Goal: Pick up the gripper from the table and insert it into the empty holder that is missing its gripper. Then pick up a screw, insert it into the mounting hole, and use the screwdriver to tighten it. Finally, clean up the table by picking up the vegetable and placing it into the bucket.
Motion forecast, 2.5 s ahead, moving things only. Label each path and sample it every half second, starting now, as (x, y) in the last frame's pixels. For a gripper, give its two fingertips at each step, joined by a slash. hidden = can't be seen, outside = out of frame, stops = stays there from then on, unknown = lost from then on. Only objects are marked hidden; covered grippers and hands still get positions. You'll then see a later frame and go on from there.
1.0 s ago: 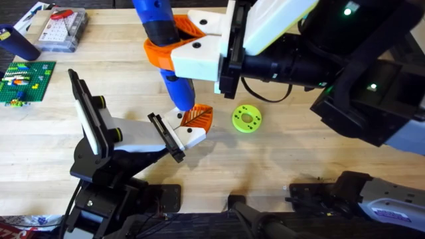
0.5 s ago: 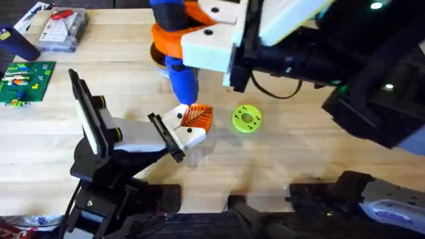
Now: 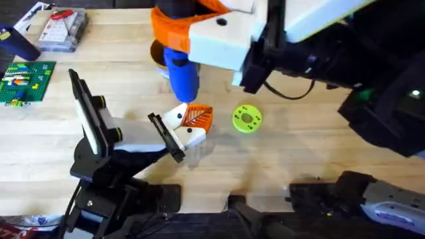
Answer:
blue electric screwdriver: (178, 32) (172, 32) (163, 44) (164, 46) (163, 49) (162, 51)
right gripper: (153, 15)/(161, 0) (149, 24)/(156, 2) (141, 42)/(149, 21) (142, 44)/(150, 23) (142, 48)/(150, 27) (141, 51)/(149, 30)

